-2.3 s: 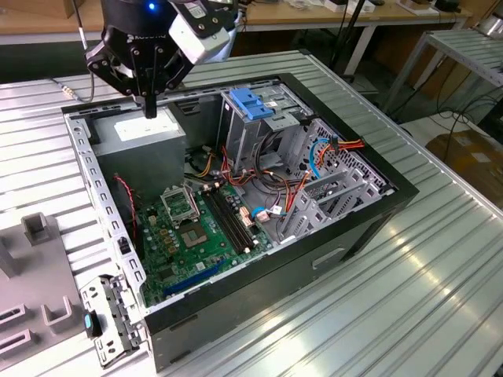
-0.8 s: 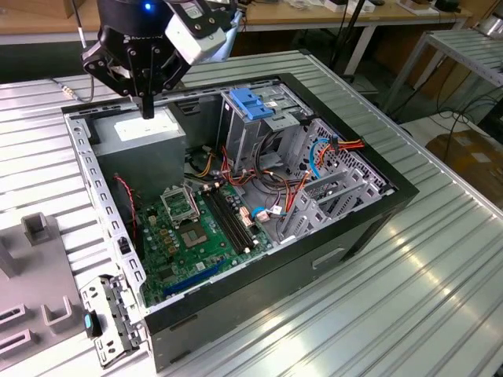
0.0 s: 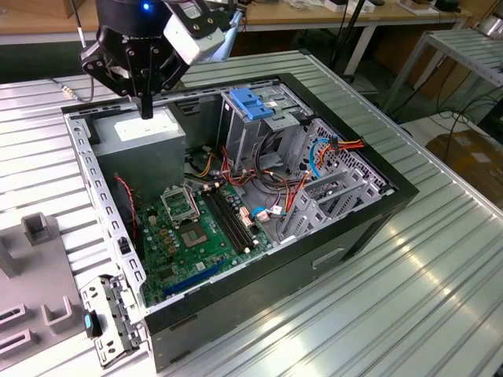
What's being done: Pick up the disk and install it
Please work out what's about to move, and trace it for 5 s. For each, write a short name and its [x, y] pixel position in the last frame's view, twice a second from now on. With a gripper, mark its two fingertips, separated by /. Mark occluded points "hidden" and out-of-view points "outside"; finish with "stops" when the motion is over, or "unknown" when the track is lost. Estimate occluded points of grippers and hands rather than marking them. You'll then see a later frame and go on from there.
gripper: [149, 117]/[148, 117] [148, 117]/[147, 117] [147, 117]/[147, 117] [146, 118]/[146, 118] [144, 119]/[143, 119] [142, 119]/[142, 120] [142, 120]/[141, 120] stops

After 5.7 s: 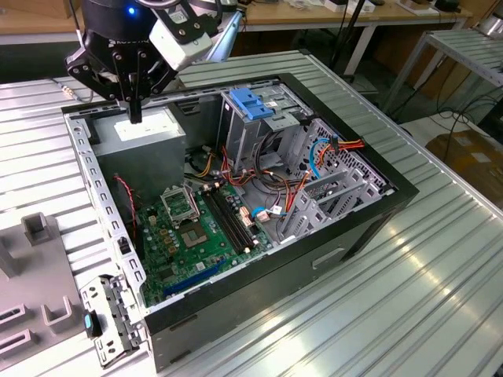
gripper: [138, 121]/[137, 122] [137, 122]/[136, 122] [136, 122]/[135, 122] [135, 122]/[135, 122] [134, 123]/[134, 123] [133, 123]/[133, 123] [132, 123]/[132, 123] [131, 123]/[131, 124] [130, 124]/[130, 124] stops

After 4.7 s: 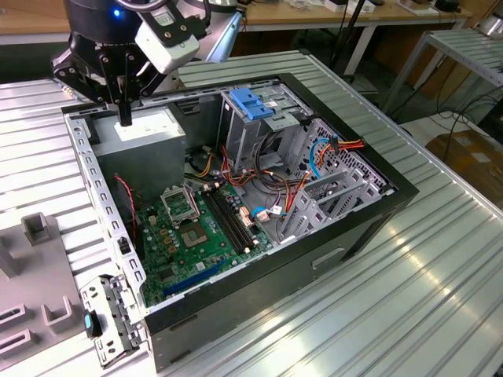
gripper: [128, 124]/[128, 124] [127, 125]/[127, 125] [126, 125]/[126, 125] [125, 125]/[125, 125] [124, 126]/[124, 126] [123, 126]/[123, 126] [122, 126]/[122, 126] [122, 127]/[121, 127] [120, 127]/[120, 127] [119, 127]/[119, 128] [113, 130]/[112, 130]

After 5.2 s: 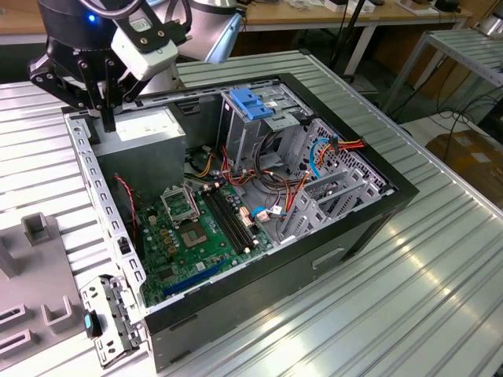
gripper: [112, 130]/[111, 130] [111, 130]/[111, 131] [111, 131]/[110, 131] [111, 131]/[110, 131] [108, 131]/[108, 131] [105, 132]/[105, 132] [102, 132]/[102, 132] [99, 133]/[99, 133] [97, 134]/[97, 134] stops

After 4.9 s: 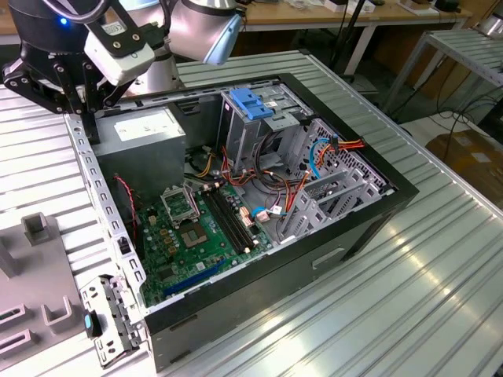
gripper: [95, 135]/[94, 135] [93, 135]/[93, 135] [91, 136]/[91, 136] [90, 136]/[90, 136] [89, 137]/[89, 137] [88, 137]/[88, 137] [87, 137]/[87, 138] [86, 138]/[86, 138] stops

